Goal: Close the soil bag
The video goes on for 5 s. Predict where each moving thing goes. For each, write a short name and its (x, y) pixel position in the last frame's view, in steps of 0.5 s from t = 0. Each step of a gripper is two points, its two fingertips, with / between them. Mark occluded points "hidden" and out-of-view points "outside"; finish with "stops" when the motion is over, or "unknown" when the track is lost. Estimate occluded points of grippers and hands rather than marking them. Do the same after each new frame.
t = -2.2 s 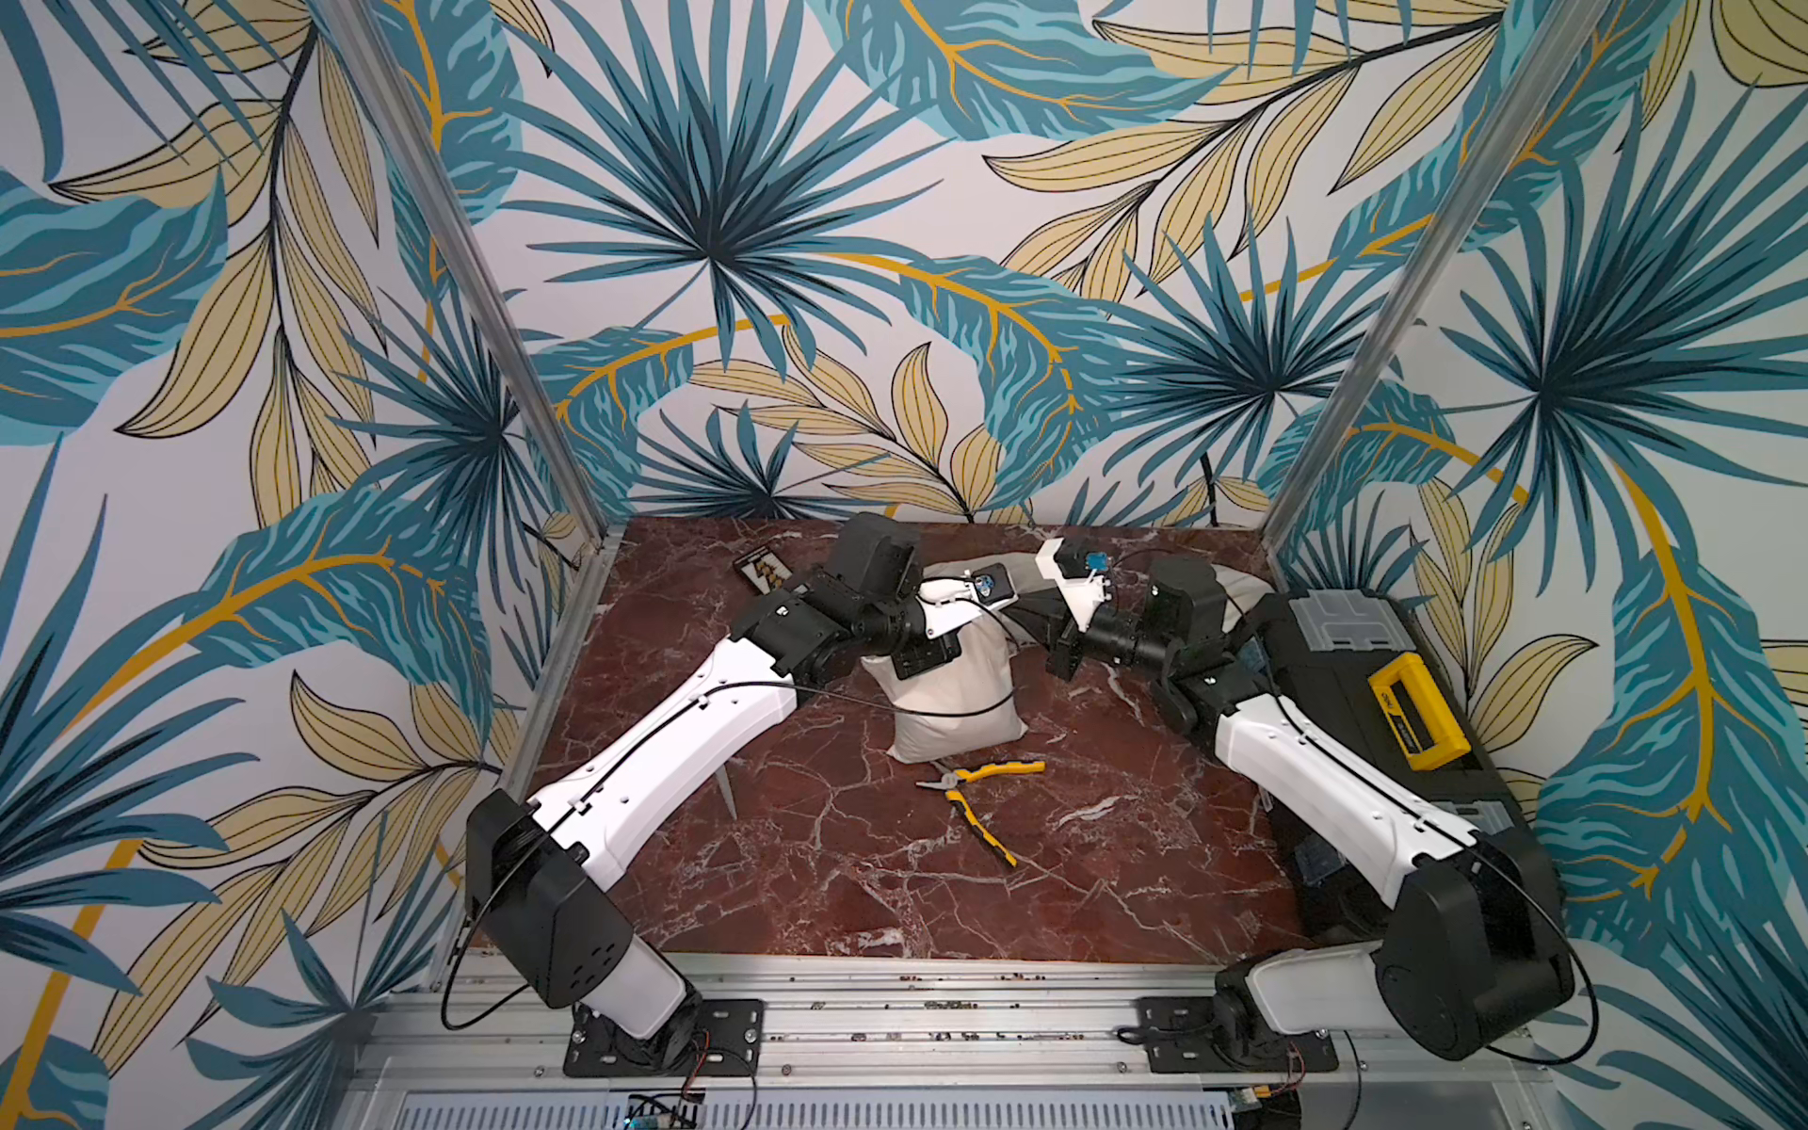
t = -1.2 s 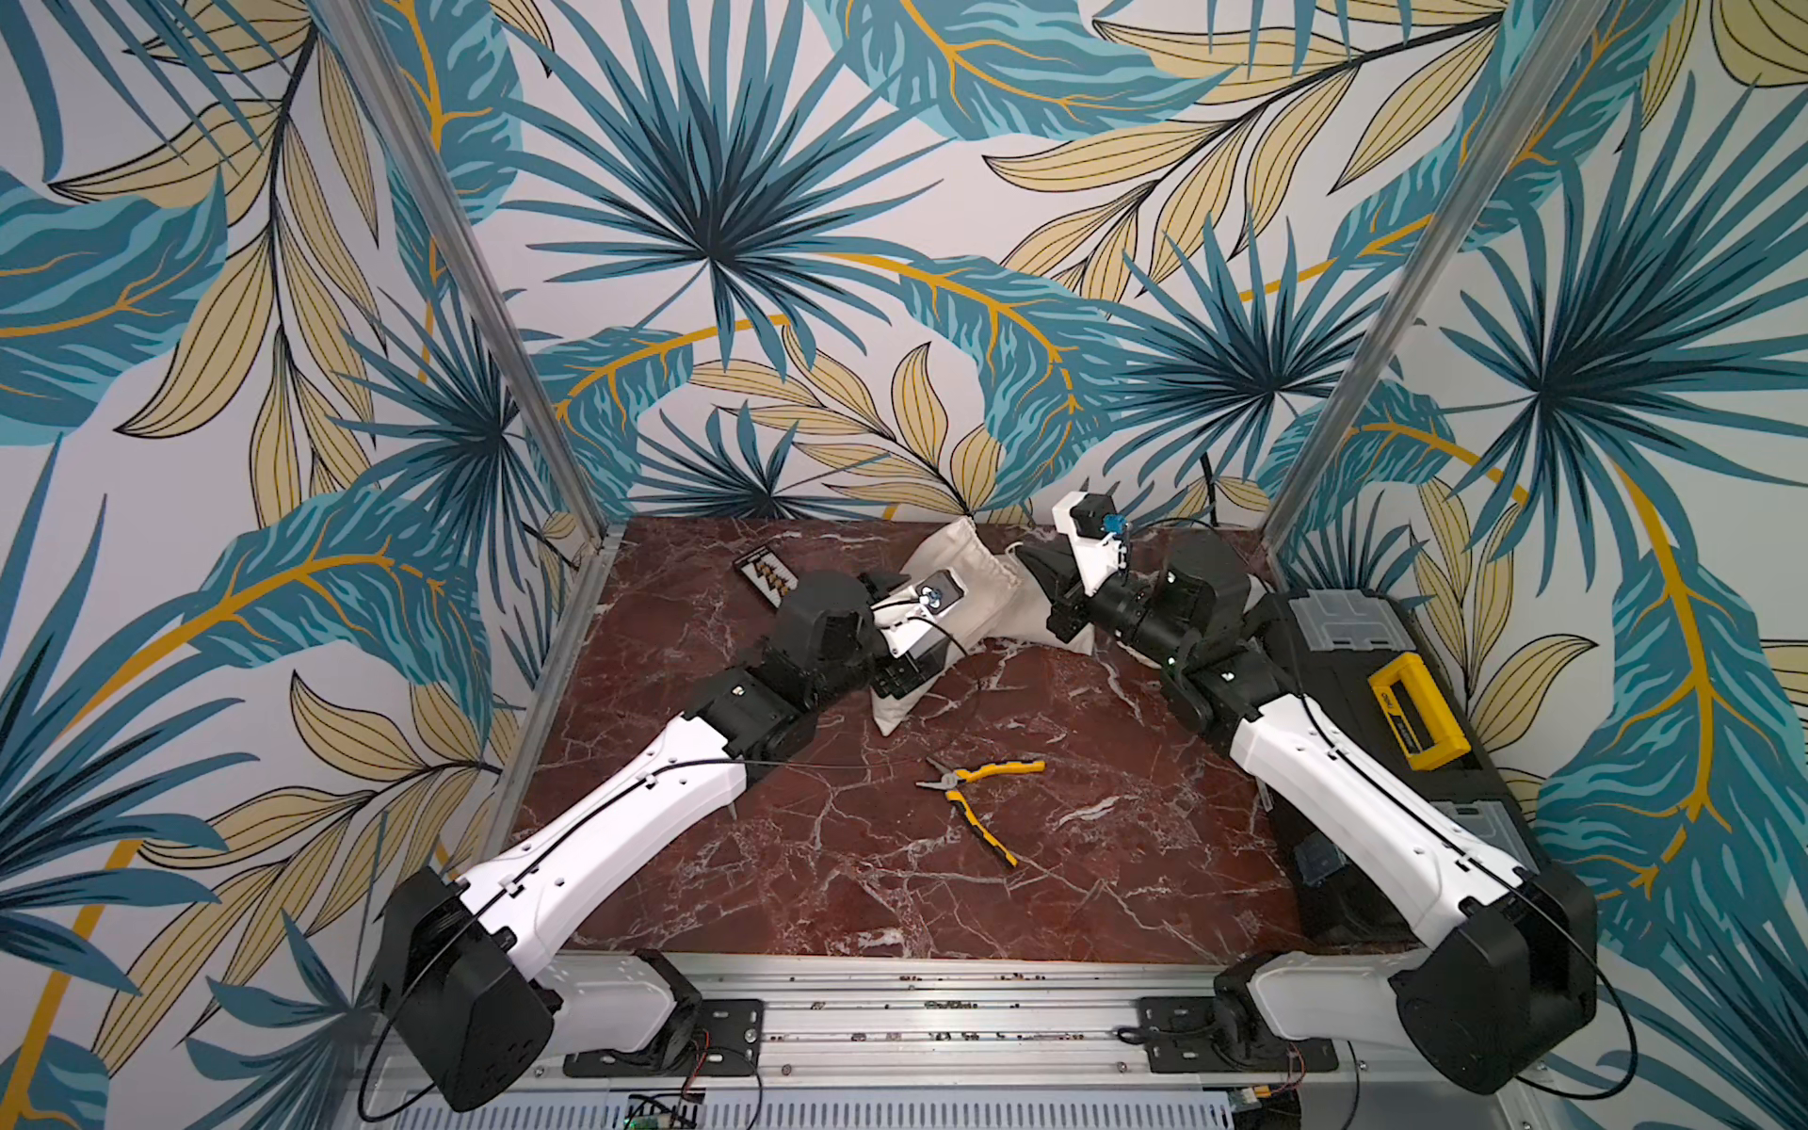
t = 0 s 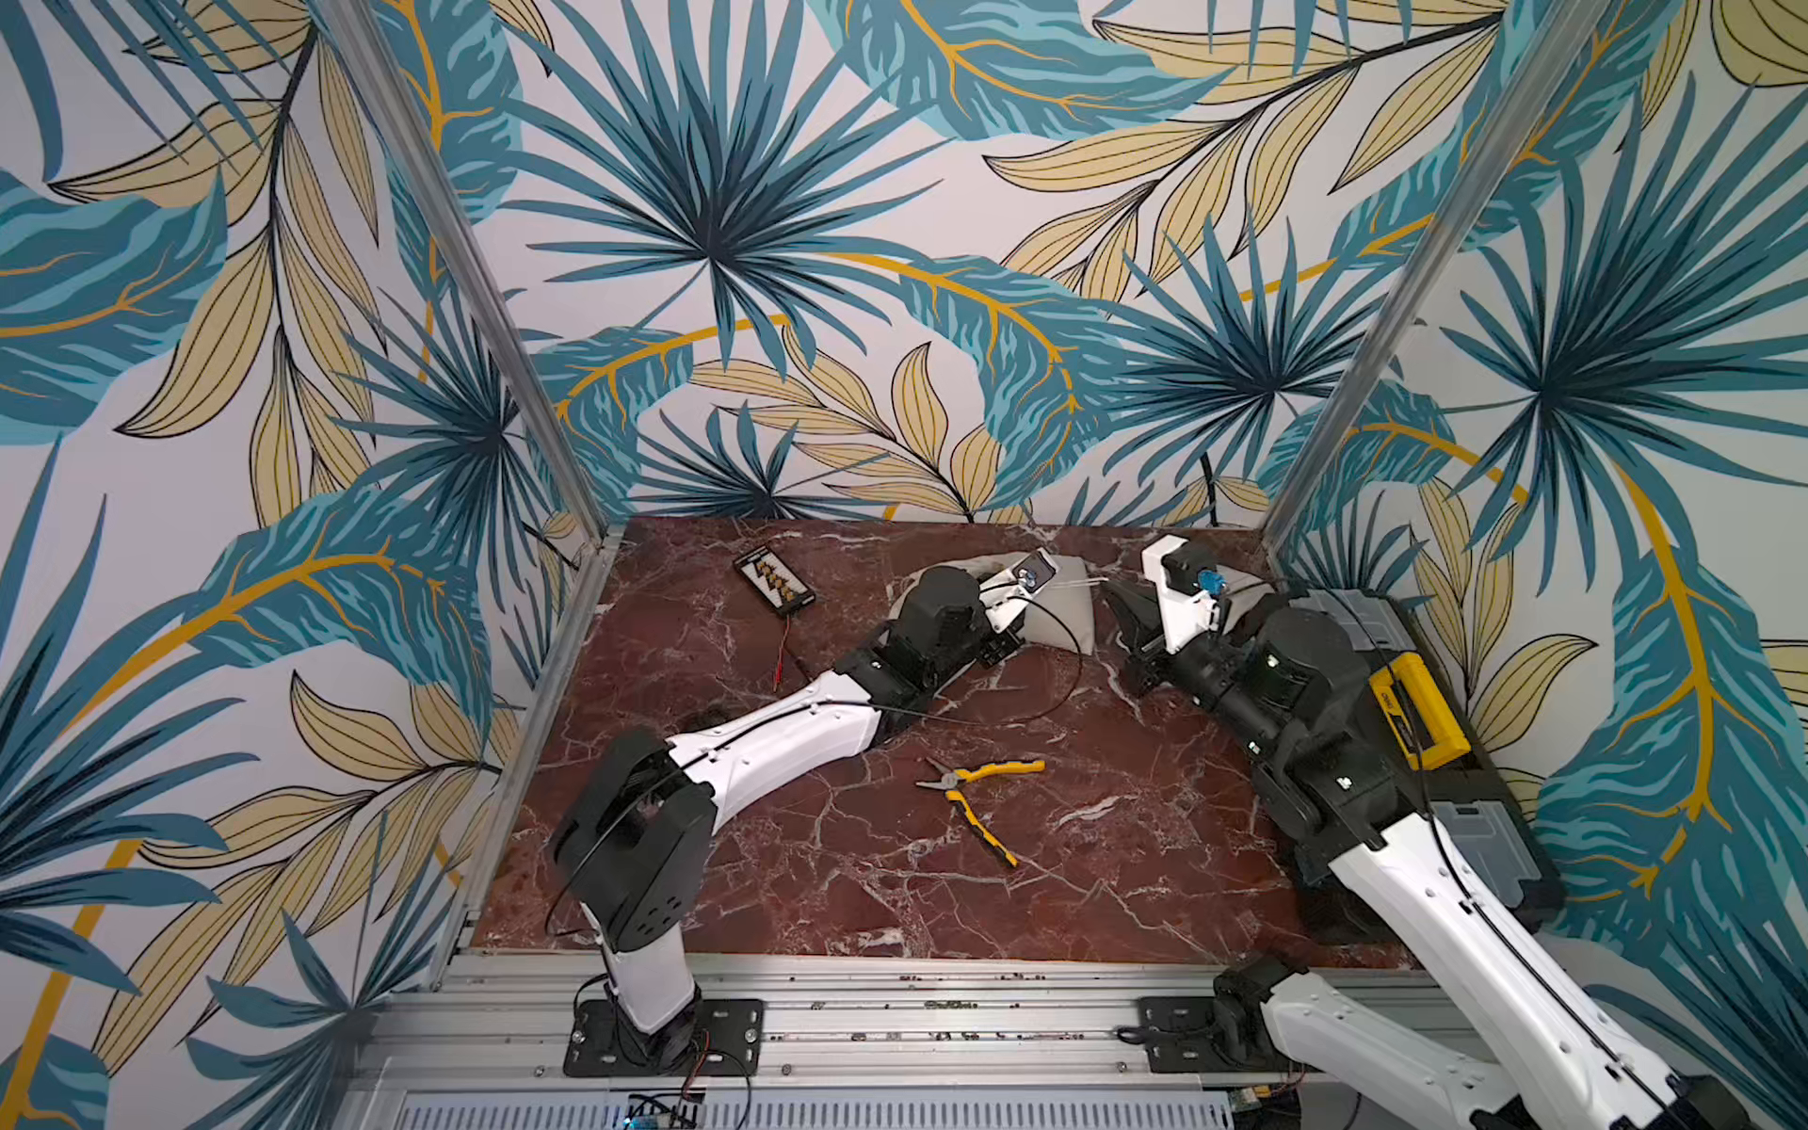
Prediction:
beige cloth drawstring bag: (927, 641) (877, 646) (812, 658) (818, 681) (824, 682) (832, 688) (841, 695) (830, 701) (808, 706) (822, 698) (833, 703)
robot's left gripper: (1010, 579)/(1020, 591) (919, 564)/(929, 570) (802, 559)/(813, 565) (937, 648)/(965, 691) (983, 653)/(1000, 691) (965, 664)/(968, 670) (943, 660)/(948, 671) (871, 642)/(875, 646) (859, 670)/(881, 695) (981, 669)/(995, 703) (985, 695)/(988, 704)
robot's right gripper: (1104, 582)/(1105, 581) (1142, 617)/(1144, 617) (1051, 597)/(1052, 596) (1057, 616)/(1058, 616) (1070, 631)/(1071, 630) (1104, 650)/(1105, 650) (1146, 663)/(1147, 663) (1149, 670)/(1151, 670) (1116, 650)/(1117, 649) stops

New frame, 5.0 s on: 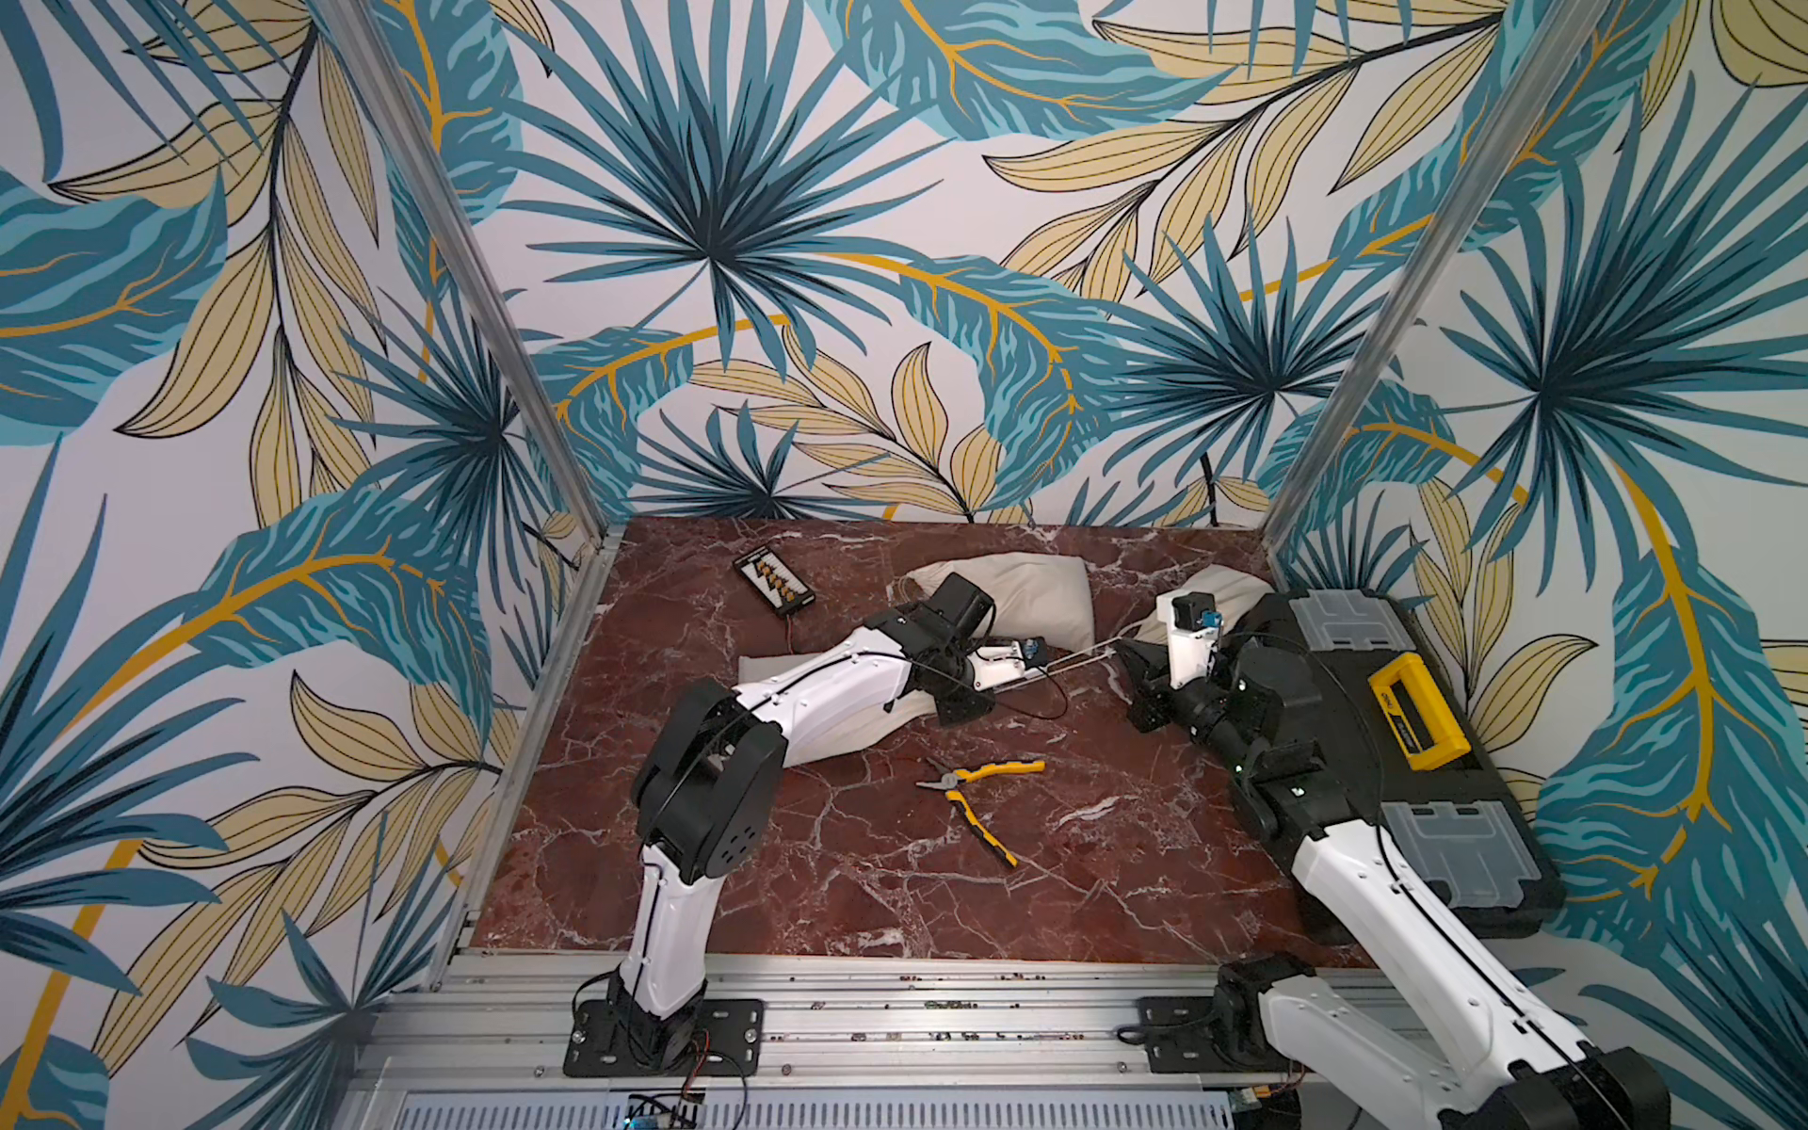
beige cloth drawstring bag: (833, 703) (842, 701) (845, 702) (810, 719) (776, 742) (780, 749) (780, 749) (780, 749) (782, 749) (798, 746) (821, 730)
robot's left gripper: (985, 695)/(988, 704) (984, 684)/(984, 687) (980, 677)/(982, 681) (796, 666)/(800, 672) (837, 682)/(838, 683) (883, 678)/(883, 679) (888, 682)/(888, 684) (886, 680)/(887, 681) (878, 682)/(881, 686) (906, 677)/(914, 688) (868, 676)/(874, 681)
robot's right gripper: (1119, 641)/(1119, 641) (1147, 667)/(1148, 666) (1164, 683)/(1165, 683) (1257, 625)/(1259, 625) (1100, 647)/(1113, 642) (947, 694)/(969, 656) (892, 678)/(907, 642) (885, 688)/(897, 656) (911, 666)/(911, 665) (980, 684)/(981, 683) (1014, 680)/(1015, 679)

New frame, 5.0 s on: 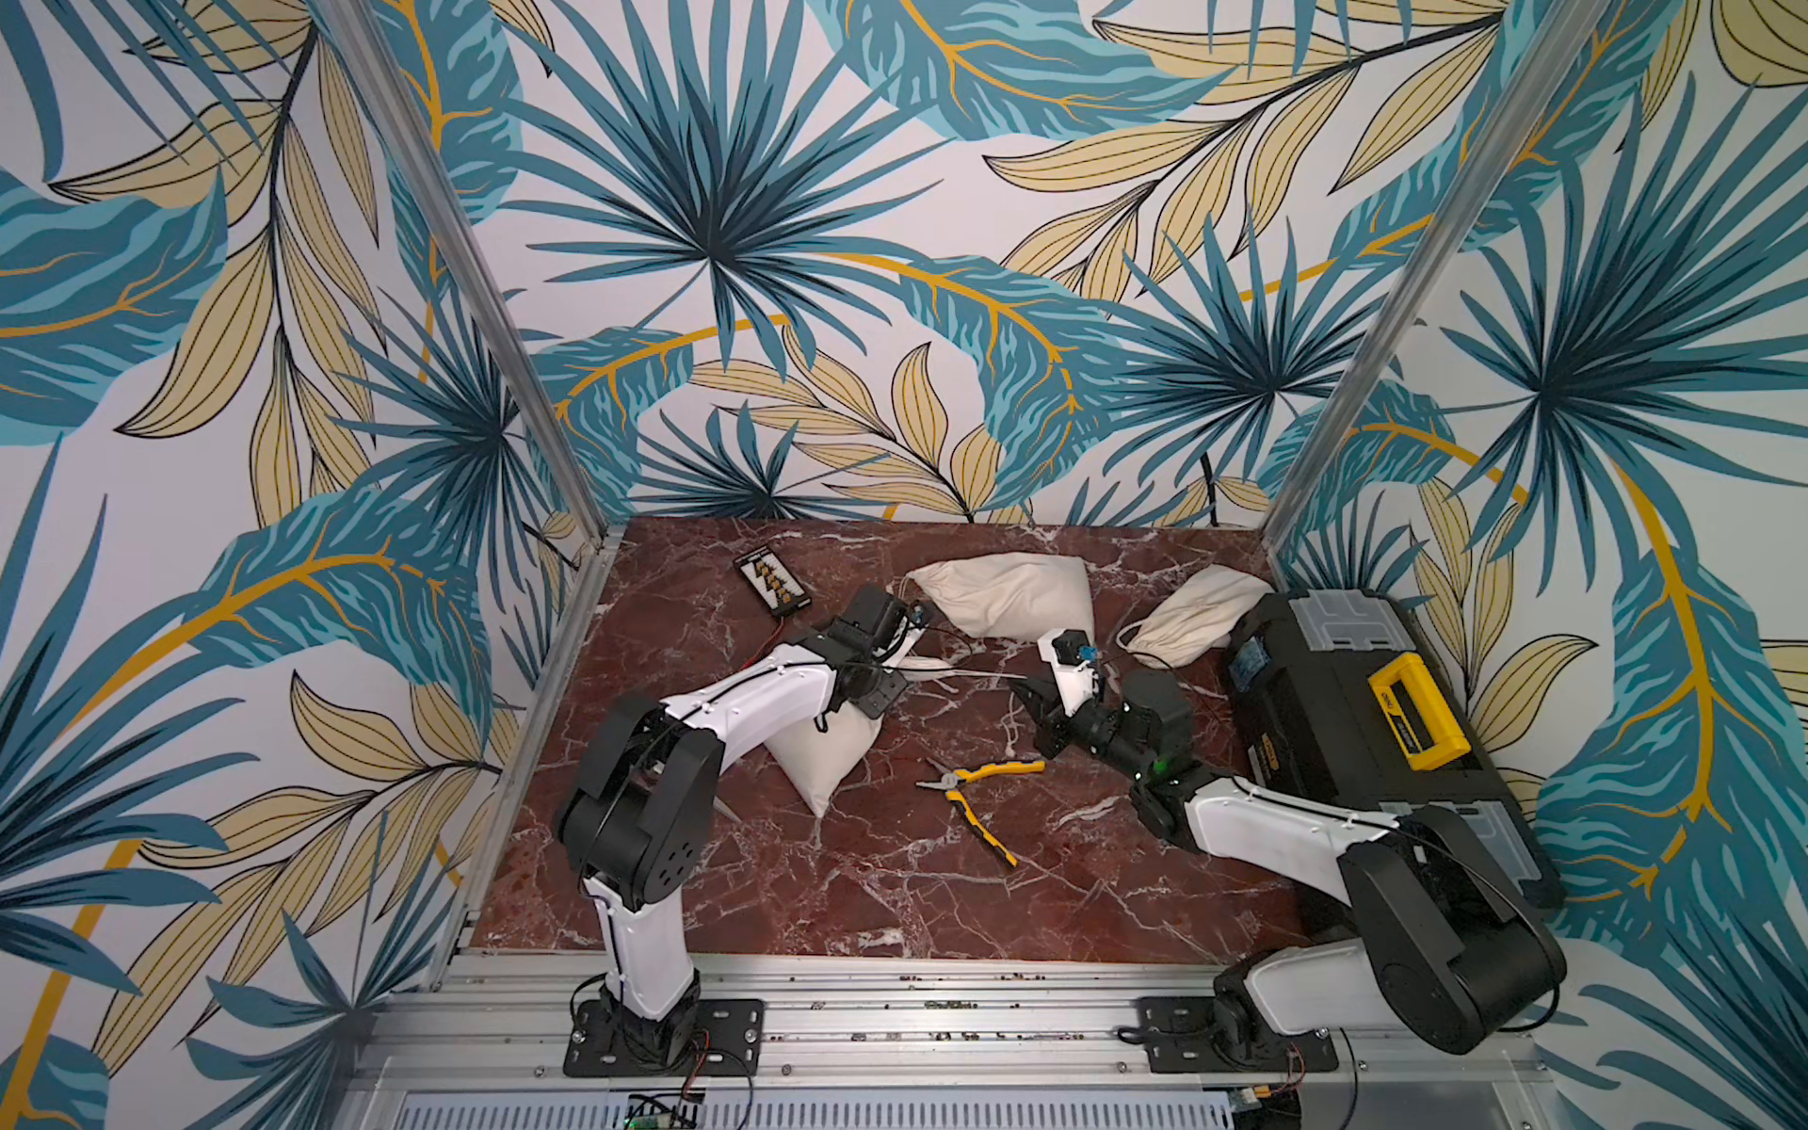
beige cloth drawstring bag: (822, 729) (836, 734) (841, 734) (855, 734) (873, 734) (875, 734) (872, 730) (860, 705) (838, 695) stops
robot's left gripper: (866, 676)/(873, 682) (933, 669)/(954, 698) (986, 672)/(989, 677) (994, 684)/(994, 685) (1007, 694)/(1009, 698) (993, 691)/(996, 696) (965, 680)/(969, 685) (885, 657)/(886, 657) (844, 664)/(862, 676) (780, 616)/(849, 640) (656, 698)/(729, 689)
robot's right gripper: (1012, 677)/(1013, 677) (1008, 650)/(1008, 649) (1008, 651)/(1009, 650) (1045, 678)/(1046, 677) (1082, 695)/(1083, 694) (1077, 700)/(1078, 699) (1070, 686)/(1071, 685) (1061, 661)/(1061, 661) (1070, 655)/(1079, 652) (1129, 636)/(1194, 629) (1170, 686)/(1244, 693)

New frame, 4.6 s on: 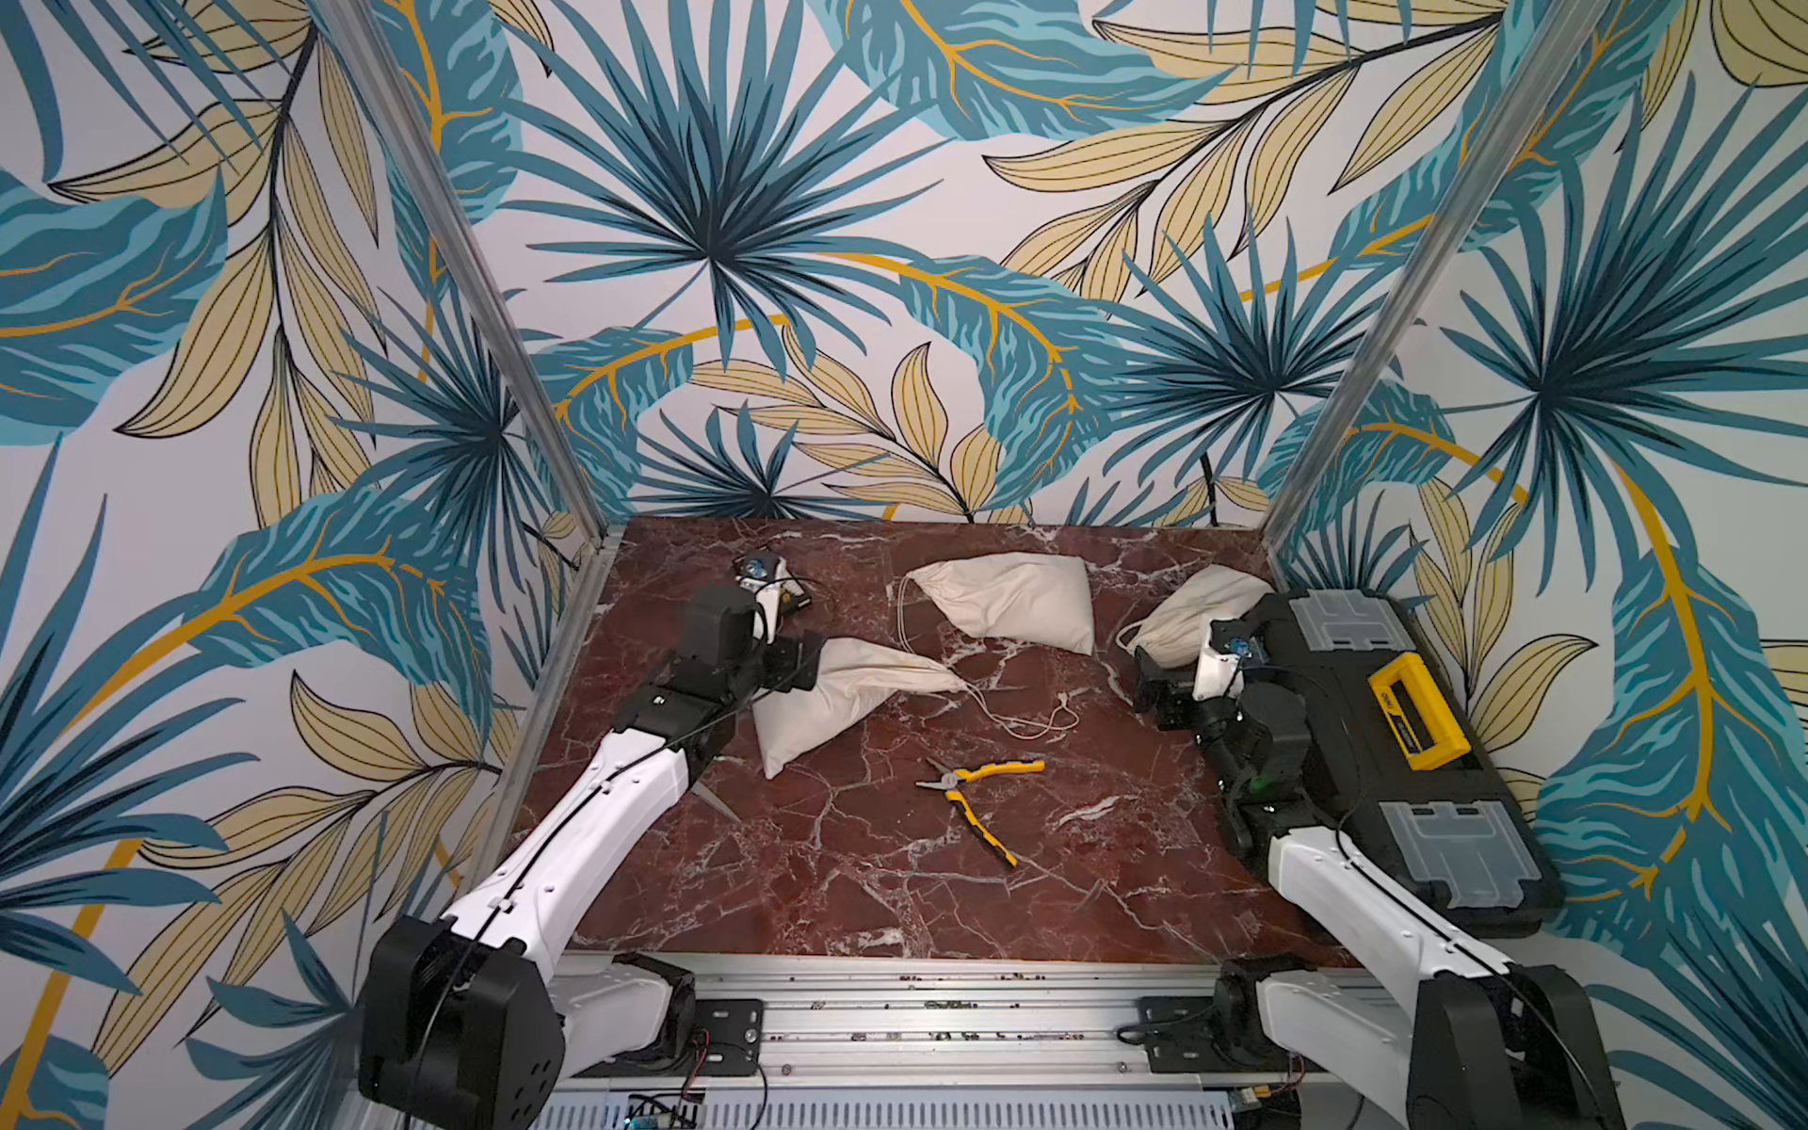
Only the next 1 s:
robot's left gripper: (743, 619)/(816, 634) (661, 694)/(732, 687) (687, 659)/(756, 663)
robot's right gripper: (1139, 648)/(1210, 644) (1179, 684)/(1253, 693) (1185, 657)/(1256, 661)

